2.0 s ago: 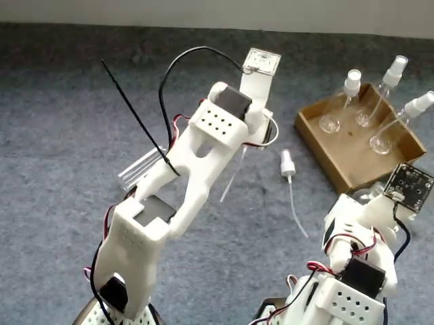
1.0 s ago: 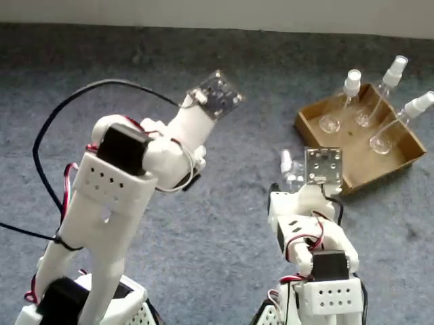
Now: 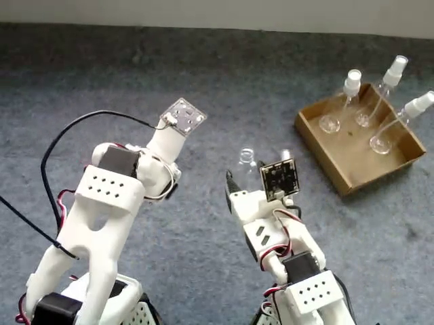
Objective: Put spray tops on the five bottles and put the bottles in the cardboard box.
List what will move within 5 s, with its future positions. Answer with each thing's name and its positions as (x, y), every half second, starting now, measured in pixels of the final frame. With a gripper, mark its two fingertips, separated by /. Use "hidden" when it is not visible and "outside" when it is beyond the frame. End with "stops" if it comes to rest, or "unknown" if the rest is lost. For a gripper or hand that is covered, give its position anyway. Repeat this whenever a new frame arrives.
white spray top with tube: hidden (161, 137) (179, 135) (196, 121) (204, 100) (195, 93) (206, 102) (216, 103) (223, 108) (223, 110) (222, 115)
clear plastic bottle: (248, 175) (248, 175) (248, 182) (245, 188) (241, 190) stops
left gripper: (151, 164)/(165, 177) (157, 132)/(175, 144) (178, 116)/(200, 127) (191, 100)/(217, 108) (194, 76)/(224, 80) (178, 71)/(206, 64) (188, 80)/(215, 71) (199, 80)/(225, 71) (206, 85)/(232, 79) (206, 87)/(233, 81) (205, 92)/(231, 86)
right gripper: (229, 170)/(261, 161) (228, 169)/(260, 161) (228, 177)/(260, 169) (226, 184)/(257, 175) (221, 187)/(253, 177) stops

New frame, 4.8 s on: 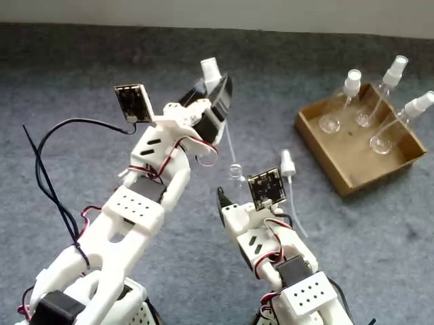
white spray top with tube: (219, 104) (227, 131) (227, 150) (226, 158) (225, 156) (224, 145) (224, 127) (224, 113) (220, 107) (219, 106) (225, 115)
clear plastic bottle: (240, 190) (240, 190) (239, 191) (238, 191) (239, 191) (239, 182) (239, 169) (239, 157) (236, 151) (234, 148) (235, 155)
left gripper: (201, 81)/(228, 74) (212, 109)/(236, 104) (213, 128)/(238, 125) (213, 137)/(239, 135) (213, 135)/(239, 134) (211, 124)/(239, 123) (209, 107)/(237, 108) (207, 92)/(236, 95) (203, 87)/(233, 88) (202, 85)/(232, 87) (211, 93)/(239, 97)
right gripper: (220, 188)/(252, 177) (220, 188)/(252, 177) (219, 189)/(250, 177) (218, 189)/(249, 177) (219, 188)/(249, 176) (218, 179)/(250, 166) (217, 166)/(251, 150) (217, 152)/(251, 133) (213, 147)/(246, 125) (210, 145)/(242, 122) (213, 151)/(245, 127)

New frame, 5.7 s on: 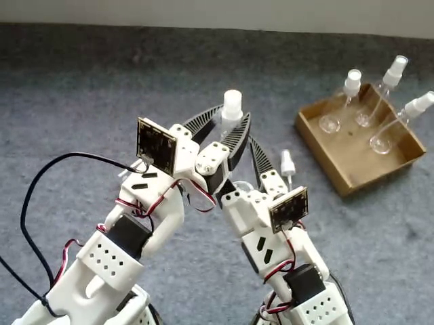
white spray top with tube: (233, 129) (231, 134) (230, 139) (229, 139) (229, 139) (230, 140) (231, 141) (231, 142) (232, 142) (244, 127) (238, 100)
clear plastic bottle: (237, 164) (235, 164) (233, 165) (233, 165) (233, 165) (233, 166) (233, 167) (233, 167) (234, 167) (241, 150) (230, 130)
left gripper: (223, 105)/(250, 112) (221, 113)/(247, 122) (219, 122)/(245, 131) (219, 124)/(245, 133) (218, 124)/(244, 133) (212, 129)/(239, 139) (203, 135)/(231, 147) (195, 142)/(224, 154) (169, 152)/(183, 154) (176, 158)/(187, 162) (202, 169)/(213, 173)
right gripper: (217, 158)/(249, 135) (215, 159)/(247, 138) (213, 160)/(245, 140) (212, 160)/(244, 140) (212, 160)/(244, 140) (212, 159)/(244, 139) (212, 157)/(244, 138) (212, 156)/(243, 137) (212, 154)/(244, 137) (221, 138)/(262, 124) (212, 113)/(253, 104)

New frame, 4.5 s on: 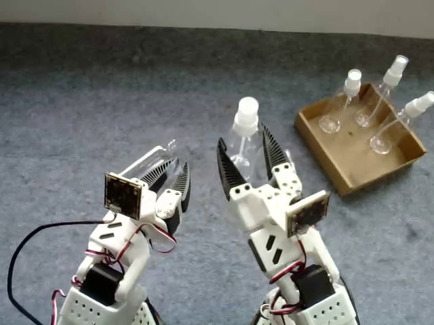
white spray top with tube: (244, 127) (238, 100) (223, 93) (218, 103) (216, 115) (295, 106) (368, 108) (378, 104) (373, 108) (363, 115) (356, 116)
clear plastic bottle: (241, 150) (230, 130) (214, 126) (200, 127) (201, 133) (282, 125) (349, 127) (361, 124) (356, 128) (348, 133) (343, 135)
left gripper: (176, 158)/(187, 162) (202, 169)/(213, 173) (210, 170)/(222, 177) (199, 159)/(210, 167) (190, 152)/(201, 160) (193, 160)/(203, 165) stops
right gripper: (221, 138)/(262, 124) (212, 113)/(253, 104) (197, 109)/(237, 99) (191, 113)/(231, 102) (191, 123)/(234, 110) (267, 114)/(306, 111) (341, 102)/(377, 115) (352, 103)/(384, 118) (349, 108)/(378, 122) (343, 113)/(370, 127) (334, 118)/(364, 131)

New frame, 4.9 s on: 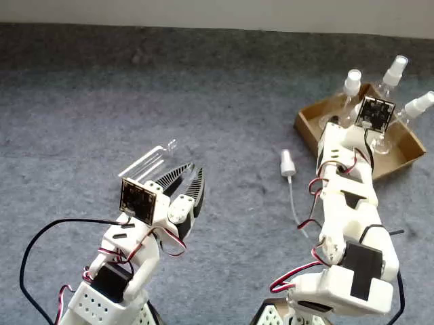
left gripper: (192, 163)/(202, 167) (192, 163)/(202, 167) (192, 163)/(202, 167) (188, 162)/(198, 166) (170, 156)/(180, 159) (134, 149)/(144, 150) (75, 160)/(86, 156) (24, 193)/(34, 186) (22, 208)/(30, 203) (29, 206)/(38, 200) (33, 204)/(42, 199)
right gripper: (334, 117)/(363, 130) (334, 120)/(369, 135) (333, 122)/(376, 140) (334, 124)/(383, 144) (342, 122)/(394, 144) (298, 128)/(357, 136) (245, 136)/(307, 126) (212, 135)/(269, 121) (172, 127)/(224, 120) (146, 128)/(191, 131) (139, 146)/(169, 166)

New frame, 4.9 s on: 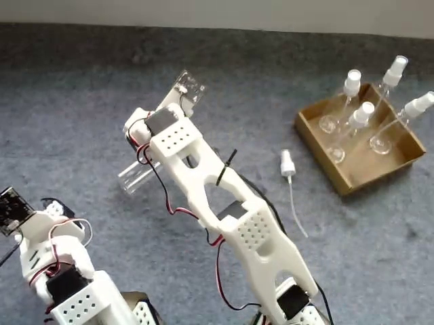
clear plastic bottle: (146, 167) (143, 164) (149, 153) (185, 130) (239, 100) (287, 65) (335, 46) (354, 66) (351, 105) (333, 137) (319, 162)
right gripper: (139, 146)/(171, 166) (138, 148)/(161, 166) (146, 139)/(164, 156) (179, 116)/(200, 129) (229, 84)/(257, 91) (275, 46)/(312, 51) (319, 20)/(369, 24) (332, 43)/(389, 45) (323, 95)/(381, 96) (307, 129)/(356, 124) (290, 165)/(330, 154)

